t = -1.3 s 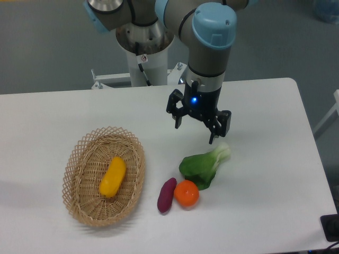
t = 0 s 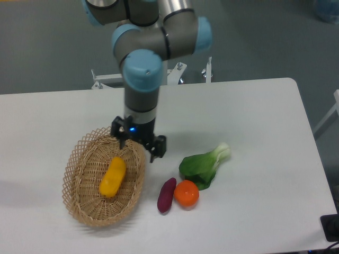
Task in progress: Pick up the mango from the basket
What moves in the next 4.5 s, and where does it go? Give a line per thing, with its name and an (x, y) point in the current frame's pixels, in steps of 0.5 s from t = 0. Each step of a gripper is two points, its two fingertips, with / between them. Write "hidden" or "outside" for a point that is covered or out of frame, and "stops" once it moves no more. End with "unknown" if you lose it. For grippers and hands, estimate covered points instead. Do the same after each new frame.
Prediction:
yellow mango: (113, 177) (113, 177) (113, 177) (113, 177) (113, 177) (113, 177) (127, 174) (170, 164) (208, 152) (231, 142)
gripper: (150, 159)/(122, 146) (125, 178)/(99, 166) (124, 184)/(98, 173) (122, 185)/(97, 174) (121, 185)/(103, 177) (119, 185)/(104, 179) (131, 181)/(115, 175) (179, 169)/(161, 162) (227, 155)/(208, 147) (242, 147)/(223, 140)

